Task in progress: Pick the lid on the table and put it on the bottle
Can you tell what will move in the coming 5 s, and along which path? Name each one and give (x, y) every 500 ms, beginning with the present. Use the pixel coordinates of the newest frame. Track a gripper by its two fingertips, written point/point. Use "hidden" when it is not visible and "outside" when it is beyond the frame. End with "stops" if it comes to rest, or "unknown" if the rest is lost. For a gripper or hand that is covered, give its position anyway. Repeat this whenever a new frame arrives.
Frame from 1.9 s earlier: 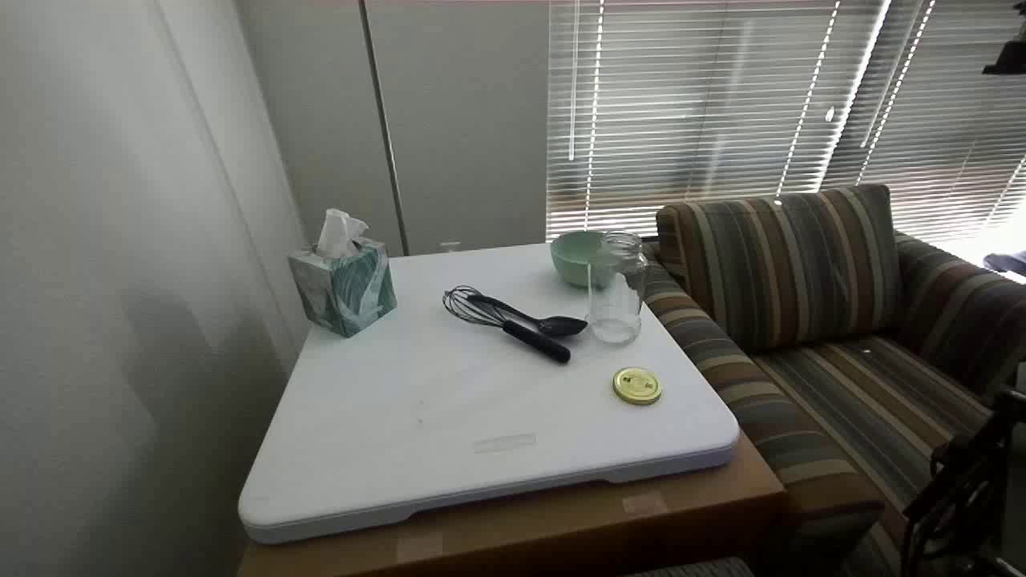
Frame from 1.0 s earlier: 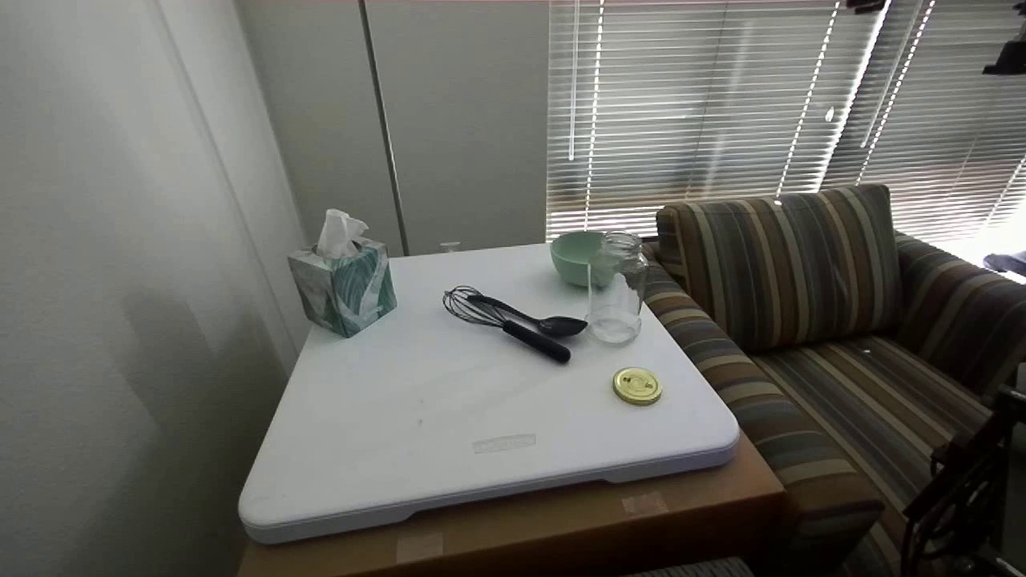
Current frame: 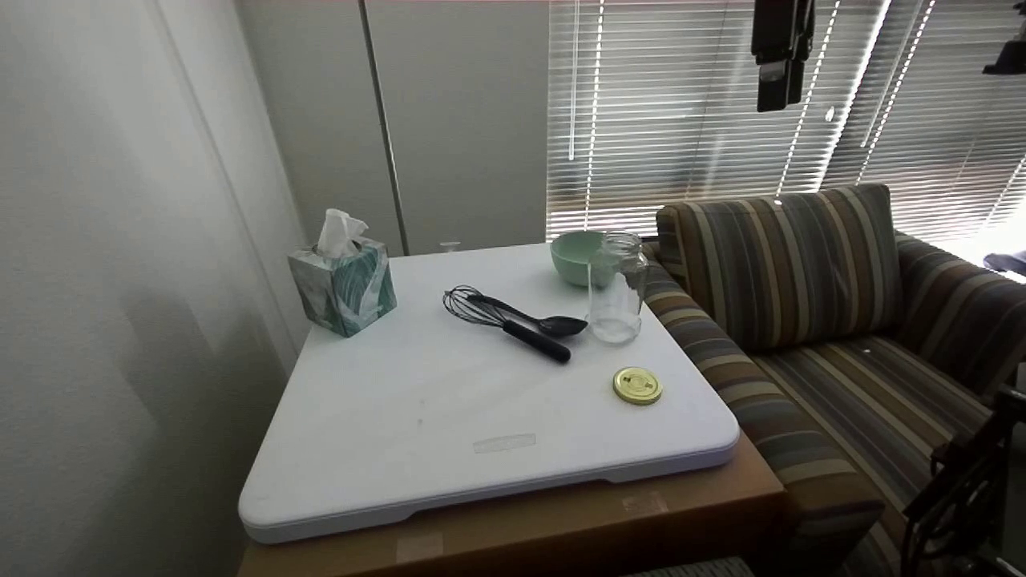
gripper: (782, 102)/(769, 108) (757, 152)/(732, 160) (719, 202)/(684, 218) (710, 195)/(672, 214) (699, 233)/(657, 258) (702, 272)/(657, 294) (698, 317)/(655, 343) (683, 366)/(644, 401) (670, 375)/(632, 411) (657, 372)/(615, 400) (652, 374)/(610, 396)

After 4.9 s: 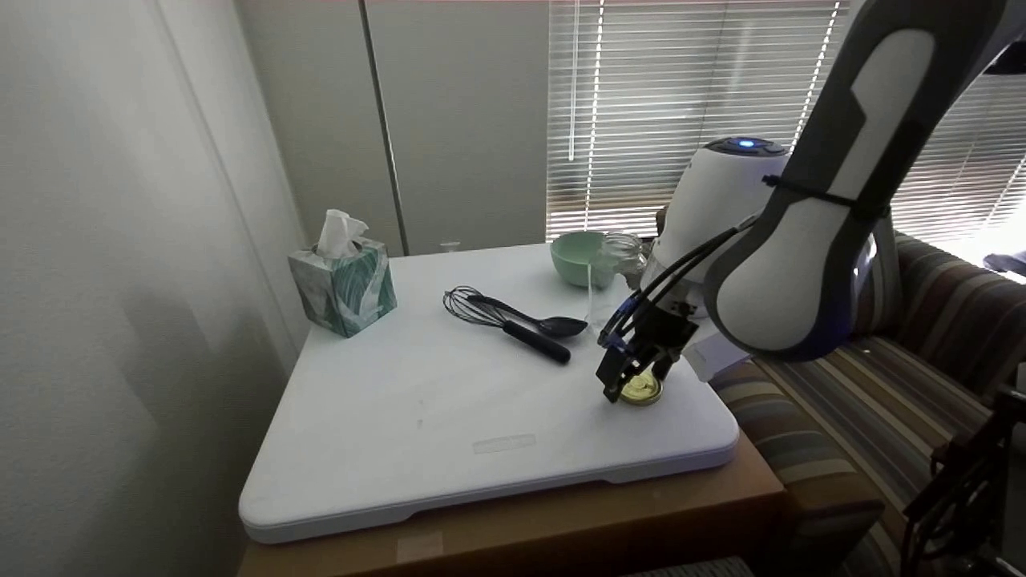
gold jar lid: (636, 385) (636, 385) (630, 396) (622, 403) (605, 385) (595, 277) (611, 212) (624, 201) (623, 223) (624, 233) (624, 238)
gripper: (652, 374)/(610, 396) (652, 376)/(613, 402) (647, 377)/(619, 400) (630, 398)/(606, 424) (609, 369)/(593, 406) (594, 254)/(581, 288) (615, 190)/(597, 216) (637, 185)/(615, 203) (629, 211)/(607, 227) (633, 229)/(612, 246) (633, 228)/(612, 245)

